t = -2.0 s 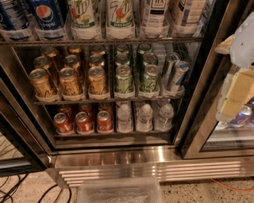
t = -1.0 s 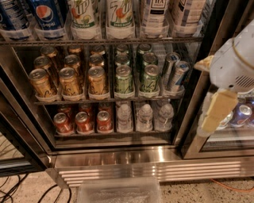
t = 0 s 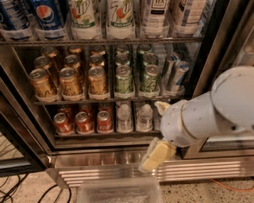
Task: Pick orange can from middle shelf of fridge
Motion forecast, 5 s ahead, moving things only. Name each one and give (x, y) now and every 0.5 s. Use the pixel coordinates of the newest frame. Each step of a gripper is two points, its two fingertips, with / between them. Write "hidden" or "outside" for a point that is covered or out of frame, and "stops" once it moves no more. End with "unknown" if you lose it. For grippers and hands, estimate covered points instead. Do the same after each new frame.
robot gripper: (143, 170)/(156, 103) (127, 162)/(147, 98) (123, 159)/(144, 97) (114, 165)/(139, 102) (109, 165)/(143, 105) (101, 162)/(141, 105) (79, 165)/(120, 101) (74, 167)/(116, 103) (60, 174)/(103, 111) (58, 170)/(102, 112) (56, 165)/(102, 113)

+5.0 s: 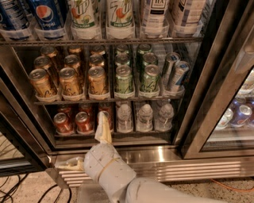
robot gripper: (56, 165)/(102, 113) (58, 149)/(95, 111) (58, 136)/(90, 108) (61, 127)/(91, 103) (63, 120)/(92, 100) (65, 114)/(92, 98) (67, 107)/(92, 95) (68, 105)/(96, 92) (70, 103)/(98, 91) (73, 101)/(101, 89) (76, 98)/(102, 86)

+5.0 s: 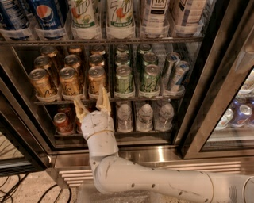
robot gripper: (76, 98)/(102, 86) (78, 95)/(104, 83) (81, 93)/(106, 82) (83, 92)/(107, 81) (84, 91)/(108, 80) (83, 89)/(106, 78) (83, 88)/(107, 78) stops

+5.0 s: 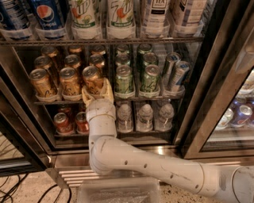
orange LaCroix can: (94, 81) (94, 81) (92, 80) (87, 70) (82, 73) (87, 83) (106, 96) (114, 101) (114, 103) (110, 107) (102, 117)
orange LaCroix can: (98, 69) (98, 69) (98, 69) (98, 71) (98, 77) (98, 82) stops
orange LaCroix can: (99, 59) (99, 59) (99, 59) (99, 60) (99, 65) (98, 69) stops
robot gripper: (84, 87)/(106, 79) (84, 87)/(105, 78) (82, 86)/(104, 76) (76, 76)/(99, 64) (70, 82)/(94, 66) (75, 93)/(99, 77) (97, 105)/(115, 93) (106, 109)/(122, 96) (107, 111)/(123, 98) (102, 117)/(120, 100) (94, 131)/(112, 107)

